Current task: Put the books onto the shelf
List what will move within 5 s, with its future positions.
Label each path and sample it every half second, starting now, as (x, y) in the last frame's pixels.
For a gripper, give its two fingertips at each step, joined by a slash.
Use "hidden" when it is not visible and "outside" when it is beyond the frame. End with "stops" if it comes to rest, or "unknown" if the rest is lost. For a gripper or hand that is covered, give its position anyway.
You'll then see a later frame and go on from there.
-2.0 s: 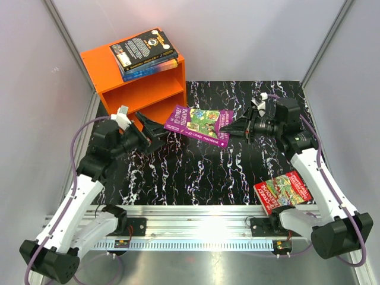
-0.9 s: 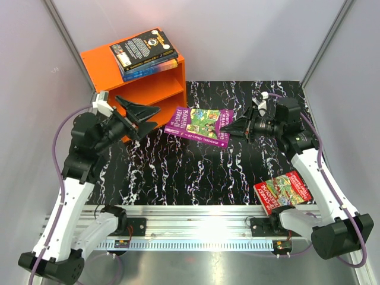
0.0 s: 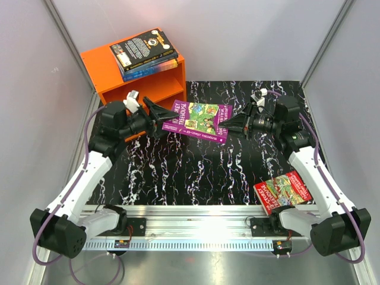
purple book: (198, 121) (196, 122) (181, 119) (168, 110) (164, 100) (164, 95) (159, 90) (158, 93) (168, 115) (178, 136) (180, 138)
robot's left gripper: (175, 125)/(178, 114) (176, 118)/(177, 116) (161, 120)/(162, 118) (149, 111)/(150, 108) (148, 102)/(149, 100) (147, 99)/(147, 97) (143, 96)/(145, 92) (139, 100)/(147, 82) (134, 107)/(141, 88) (133, 112)/(141, 94) (148, 140)/(161, 127)
robot's right gripper: (219, 126)/(220, 128) (217, 119)/(220, 133) (224, 121)/(229, 135) (224, 138)/(231, 152) (223, 138)/(230, 152) (222, 139)/(229, 153) (214, 112)/(218, 126) (210, 116)/(214, 128) (193, 111)/(195, 117) (180, 118)/(183, 124) (198, 140)/(210, 152)

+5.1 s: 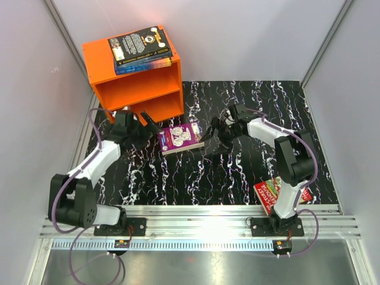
purple book: (180, 138) (181, 138) (181, 139) (182, 140) (186, 138) (197, 130) (207, 123) (213, 116) (210, 115) (201, 122) (202, 121)
robot's left gripper: (149, 141)/(162, 129) (155, 146)/(168, 136) (161, 139)/(174, 129) (164, 138)/(177, 128) (163, 142)/(176, 132) (165, 152)/(169, 137) (189, 150)/(188, 134) (199, 129)/(194, 113) (205, 110)/(204, 110) (186, 114)/(186, 113) (188, 111)/(188, 110)
robot's right gripper: (201, 142)/(213, 153) (202, 131)/(213, 141) (193, 133)/(204, 142) (196, 134)/(200, 138) (198, 147)/(199, 148) (216, 132)/(216, 133) (220, 125)/(221, 126) (223, 120)/(224, 122) (226, 119)/(227, 121) (244, 99)/(256, 118) (223, 120)/(231, 136)

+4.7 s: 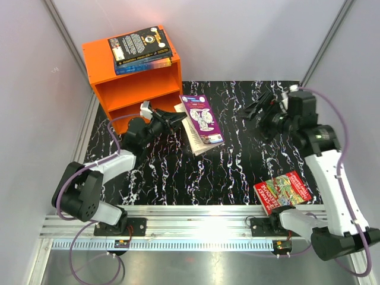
purple book: (200, 123) (203, 119) (207, 116) (208, 118) (195, 115) (181, 107) (169, 98) (161, 91) (162, 88) (162, 86) (162, 82)
robot's left gripper: (187, 113)/(187, 113) (188, 108)/(188, 108) (196, 108)/(196, 107) (187, 117)/(181, 102) (152, 134)/(158, 120) (141, 150)/(150, 136) (141, 153)/(151, 140) (149, 137)/(162, 123) (155, 113)/(168, 101) (157, 111)/(172, 102) (155, 107)/(171, 98)
robot's right gripper: (235, 115)/(247, 131) (221, 110)/(227, 126) (211, 114)/(215, 127) (211, 124)/(213, 127) (202, 119)/(203, 122) (169, 95)/(170, 99) (165, 95)/(166, 99) (166, 90)/(167, 94) (168, 89)/(169, 93) (170, 85)/(171, 93) (175, 88)/(175, 98)

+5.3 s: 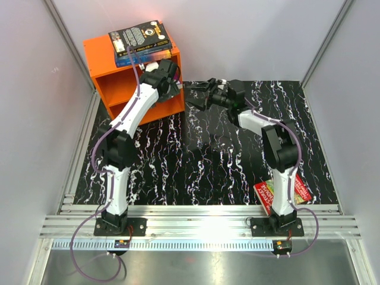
red book: (283, 192) (283, 192) (283, 192) (283, 192) (283, 192) (283, 192) (278, 190) (248, 176) (227, 157) (223, 152) (223, 152)
robot's left gripper: (154, 104)/(170, 95) (150, 107)/(167, 98) (141, 109)/(158, 101) (149, 108)/(166, 99) (182, 144)/(202, 140) (229, 160)/(246, 159) (216, 158)/(233, 156) (208, 158)/(225, 156) (187, 151)/(205, 147) (200, 131)/(217, 130) (198, 142)/(215, 143)
robot's right gripper: (188, 88)/(187, 100) (199, 98)/(198, 111) (202, 109)/(202, 121) (207, 121)/(208, 133) (241, 144)/(255, 160) (273, 175)/(283, 195) (287, 181)/(295, 198) (257, 167)/(266, 184) (226, 108)/(234, 125) (238, 137)/(250, 151) (234, 151)/(245, 167)

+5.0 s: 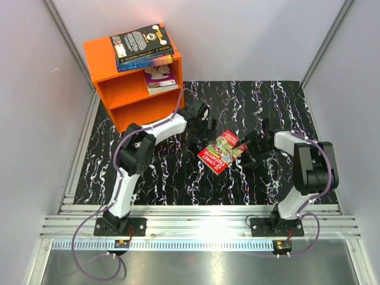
red book: (223, 152) (226, 148) (227, 156) (228, 162) (229, 151) (229, 131) (230, 118) (231, 102) (224, 95) (220, 99) (215, 107)
robot's left gripper: (199, 143)/(216, 144) (216, 162)/(230, 161) (221, 178)/(228, 176) (227, 178)/(234, 174) (224, 170)/(235, 160) (186, 135)/(195, 119) (197, 131)/(198, 108) (216, 130)/(217, 105) (218, 129)/(220, 105) (215, 113)/(215, 110) (213, 118)/(214, 116)
robot's right gripper: (233, 150)/(243, 166) (224, 137)/(228, 153) (228, 141)/(234, 156) (236, 147)/(239, 154) (241, 141)/(242, 143) (244, 120)/(244, 122) (246, 104)/(247, 106) (247, 91)/(247, 93) (237, 79)/(236, 81) (233, 85)/(233, 87) (236, 98)/(236, 102)

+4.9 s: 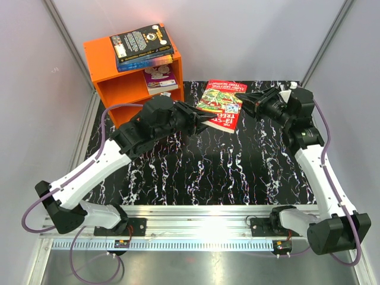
red book: (221, 106) (181, 117) (158, 108) (159, 94) (163, 82) (163, 77) (162, 80) (162, 80) (162, 81) (161, 79) (159, 78)
robot's left gripper: (214, 117)/(215, 114) (179, 128)/(180, 126) (154, 122)/(155, 120) (160, 101)/(161, 99) (165, 93)/(166, 91) (163, 85)/(165, 68) (166, 105)/(165, 86) (161, 94)/(161, 93) (167, 106)/(167, 106) (171, 92)/(171, 92) (169, 88)/(169, 88)
robot's right gripper: (236, 96)/(236, 99) (251, 98)/(254, 117) (253, 123)/(257, 140) (251, 130)/(256, 147) (249, 129)/(255, 147) (248, 133)/(253, 150) (247, 133)/(251, 150) (247, 136)/(251, 152) (246, 141)/(250, 157) stops

